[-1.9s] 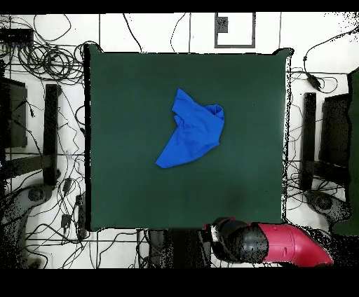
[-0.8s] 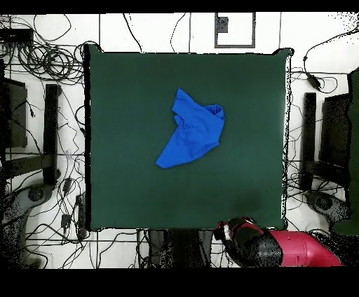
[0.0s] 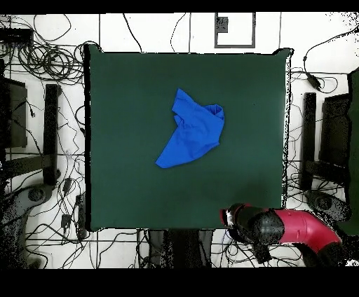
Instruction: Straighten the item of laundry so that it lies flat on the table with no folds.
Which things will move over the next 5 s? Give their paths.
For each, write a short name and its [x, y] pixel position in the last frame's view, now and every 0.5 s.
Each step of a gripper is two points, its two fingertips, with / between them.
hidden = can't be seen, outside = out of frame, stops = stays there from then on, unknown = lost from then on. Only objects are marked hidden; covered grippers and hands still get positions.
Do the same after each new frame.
gripper: [224, 209]/[235, 207] [229, 203]/[239, 201] [231, 192]/[241, 190] [229, 183]/[240, 180] [224, 171]/[235, 169] [223, 165]/[233, 163] [228, 157]/[238, 155] [225, 149]/[236, 147] [217, 141]/[228, 139] [217, 137]/[227, 135] [220, 131]/[230, 129]

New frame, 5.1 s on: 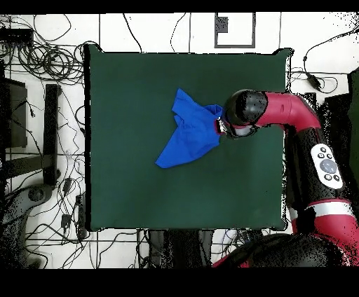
gripper: [220, 130]/[231, 128] [220, 128]/[231, 126] [216, 132]/[226, 130] [211, 130]/[221, 128] [204, 124]/[214, 122] [208, 121]/[216, 119] [216, 116]/[216, 116] [215, 115]/[215, 115] [212, 113]/[220, 112] [211, 109]/[222, 108] [208, 109]/[219, 107]

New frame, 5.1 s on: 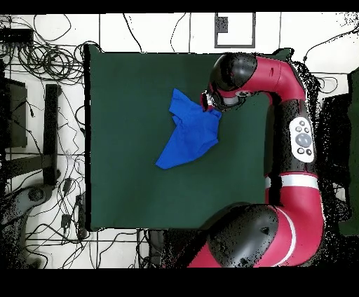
gripper: [207, 109]/[218, 108] [204, 113]/[215, 112] [203, 116]/[213, 115] [202, 116]/[212, 115] [207, 116]/[207, 116] [207, 116]/[207, 116] [207, 115]/[207, 115] [205, 116]/[205, 116] [202, 113]/[202, 113] stops

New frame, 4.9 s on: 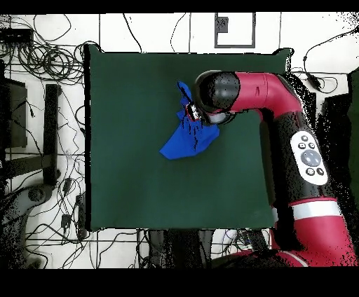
blue garment: [192, 128] [192, 129] [192, 131] [190, 135] [188, 136] [185, 138] [181, 143] [180, 146] [180, 147] [180, 151] [180, 155]
gripper: [202, 113]/[202, 113] [202, 114]/[202, 114] [201, 119]/[201, 119] [199, 127]/[199, 127] [198, 135]/[198, 135] [192, 140]/[192, 140] [187, 145]/[187, 145] [185, 147]/[185, 147] [186, 146]/[186, 146] [184, 152]/[184, 152] [182, 156]/[182, 156]

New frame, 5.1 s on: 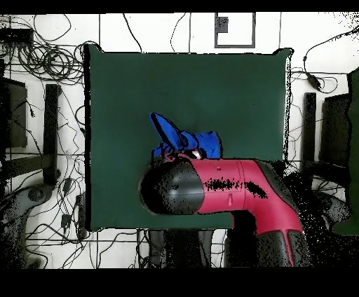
gripper: [182, 157]/[182, 157] [183, 162]/[183, 162] [177, 167]/[192, 163] [180, 168]/[195, 165] [181, 164]/[195, 160] [183, 162]/[196, 158] [183, 171]/[195, 167] [181, 175]/[192, 171] [174, 171]/[185, 167] [175, 164]/[185, 160] [174, 159]/[185, 155]

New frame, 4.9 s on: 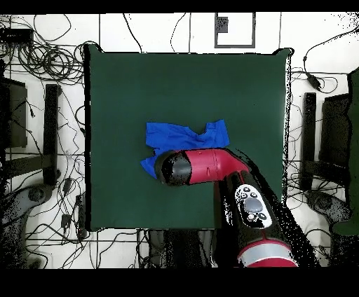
gripper: [175, 161]/[185, 157] [173, 157]/[183, 153] [173, 155]/[183, 151] [173, 152]/[183, 148] [169, 142]/[180, 139] [167, 133]/[178, 130] [166, 137]/[177, 133] [165, 138]/[175, 135] [164, 136]/[174, 133] [164, 132]/[174, 129] [163, 127]/[173, 124]

